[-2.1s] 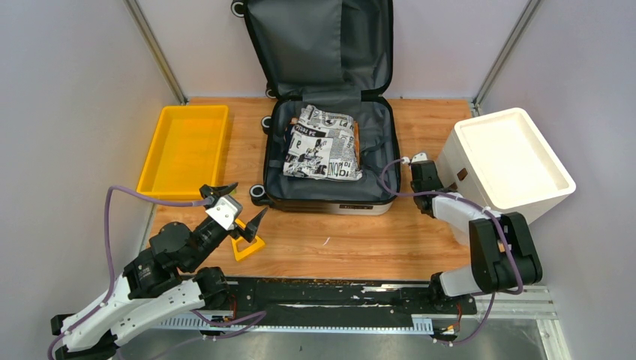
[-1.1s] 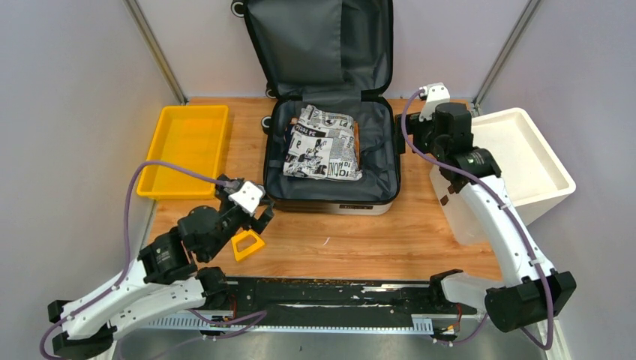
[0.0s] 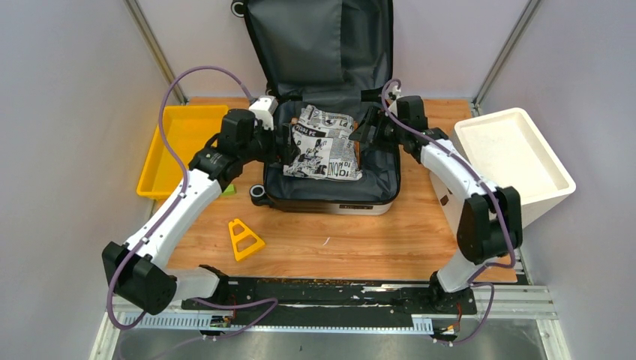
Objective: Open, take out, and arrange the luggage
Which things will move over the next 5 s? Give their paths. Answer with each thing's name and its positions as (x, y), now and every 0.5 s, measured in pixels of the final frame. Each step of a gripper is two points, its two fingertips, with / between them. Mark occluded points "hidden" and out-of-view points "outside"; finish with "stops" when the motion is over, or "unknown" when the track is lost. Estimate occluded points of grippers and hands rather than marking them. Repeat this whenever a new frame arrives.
newspaper-print cloth: (322, 145) (322, 145) (322, 145) (328, 143) (337, 144) (338, 144) (338, 145) (337, 144) (333, 143) (324, 143) (317, 145)
robot's left gripper: (274, 147)/(299, 151) (271, 150)/(296, 156) (268, 151)/(293, 157) (270, 146)/(295, 151) (287, 140)/(310, 144) (296, 139)/(317, 138) (307, 140)/(324, 139) (319, 136)/(320, 135) (315, 130)/(316, 130) (305, 134)/(307, 134) (297, 133)/(299, 133)
robot's right gripper: (349, 138)/(367, 145) (338, 143)/(356, 149) (336, 152)/(344, 154) (347, 146)/(349, 146) (356, 147)/(358, 147) (357, 148)/(363, 148) (358, 147)/(364, 147) (357, 146)/(370, 147) (359, 139)/(377, 141) (351, 136)/(364, 140) (337, 146)/(351, 151)

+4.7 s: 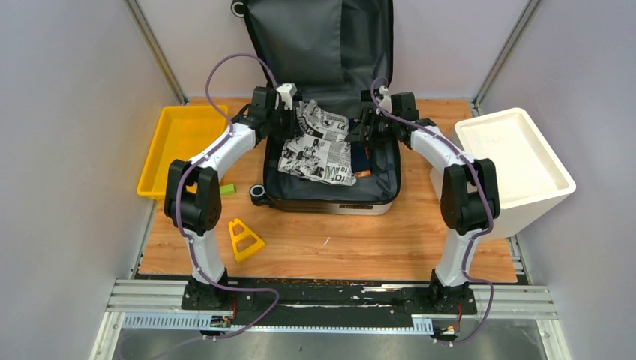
newspaper-print cloth: (318, 144) (315, 145) (311, 145) (286, 143) (245, 140) (202, 135) (194, 137) (192, 145) stops
robot's left gripper: (299, 133)/(301, 133) (297, 133)/(299, 133) (295, 134)/(297, 134) (276, 123)/(279, 124) (235, 119)/(238, 119) (196, 113)/(199, 114) (173, 120)/(176, 121) (160, 128)/(181, 133) (197, 122)/(219, 124) (203, 138)/(219, 138) (208, 155)/(214, 155)
robot's right gripper: (345, 140)/(357, 144) (332, 150)/(345, 155) (334, 150)/(336, 151) (320, 145)/(337, 150) (329, 144)/(345, 145) (336, 152)/(352, 150) stops

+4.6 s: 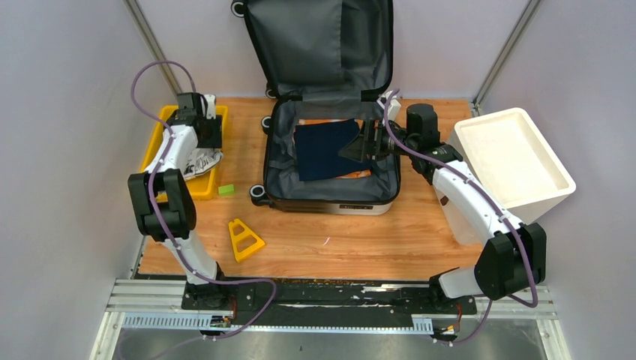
robot's left gripper: (204, 146)/(219, 145) (207, 155)/(212, 155) (193, 165)/(205, 165) (193, 153)/(218, 150) (248, 136)/(272, 138) (291, 149)/(308, 148) (300, 153)/(315, 152) (307, 148)/(310, 148) (305, 147)/(311, 146) (309, 145)/(309, 145) (308, 142)/(308, 142)
robot's right gripper: (339, 152)/(355, 149) (339, 153)/(355, 150) (338, 154)/(354, 151) (339, 152)/(357, 152) (347, 144)/(364, 145) (347, 138)/(364, 138) (352, 142)/(364, 143) (356, 142)/(357, 142) (355, 143)/(358, 143) (354, 142)/(362, 143) (356, 142)/(357, 142)

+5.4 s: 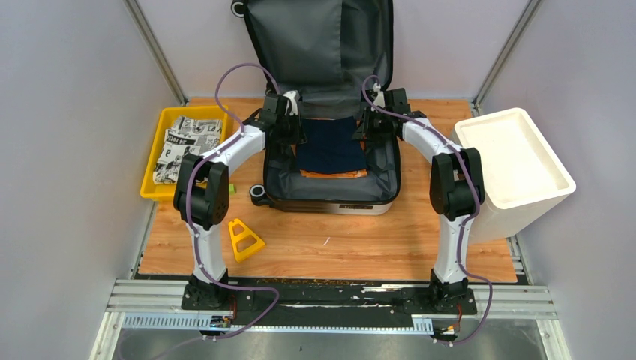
robot's left gripper: (303, 140)/(306, 140) (295, 147)/(309, 147) (291, 150)/(311, 150) (301, 145)/(317, 145) (302, 138)/(316, 137) (296, 141)/(315, 140) (299, 148)/(315, 146) (307, 146)/(308, 146) (308, 139)/(310, 139) (295, 140)/(310, 139) (298, 140)/(311, 138)

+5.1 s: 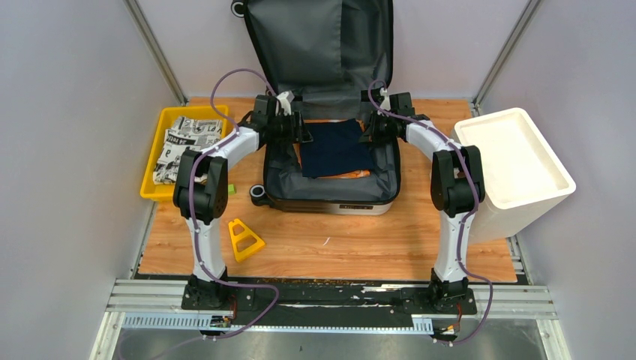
navy folded cloth: (336, 148) (336, 148) (336, 148) (336, 148) (335, 145) (334, 144) (333, 145) (320, 141) (282, 139) (235, 139) (209, 148)
robot's left gripper: (299, 140)/(312, 138) (302, 140)/(314, 138) (309, 137)/(312, 137) (313, 137)/(313, 137) (310, 130)/(310, 130) (308, 133)/(308, 133) (309, 133)/(309, 133) (298, 128)/(298, 128) (266, 116)/(266, 116) (210, 118)/(210, 118) (186, 131)/(186, 131)
robot's right gripper: (360, 141)/(361, 142) (360, 141)/(361, 142) (360, 141)/(361, 141) (359, 141)/(360, 141) (357, 135)/(358, 135) (357, 135)/(358, 136) (362, 135)/(362, 135) (347, 133)/(347, 133) (316, 124)/(317, 125) (264, 129)/(265, 129) (236, 140)/(237, 140)

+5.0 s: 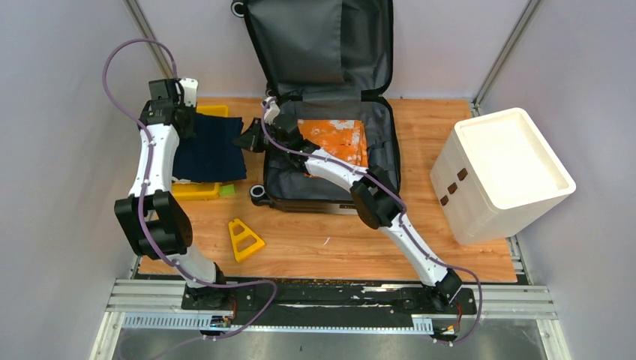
navy folded cloth: (209, 148) (204, 153) (195, 154) (188, 153) stops
robot's left gripper: (184, 131)/(184, 131) (179, 145)/(179, 145) (165, 139)/(165, 139) (150, 134)/(175, 139) (184, 124)/(212, 121) (253, 135)/(276, 134) (294, 135)/(311, 137) (311, 169)/(316, 169) (310, 168)/(320, 169) (296, 153)/(317, 155) (297, 149)/(319, 149)
robot's right gripper: (235, 140)/(236, 140) (243, 140)/(250, 139) (264, 107)/(269, 102) (287, 118)/(293, 116) (303, 128)/(314, 128) (350, 144)/(369, 146) (349, 140)/(369, 141) (348, 143)/(368, 145) (346, 148)/(366, 150) (356, 149)/(357, 149) (356, 144)/(358, 144)

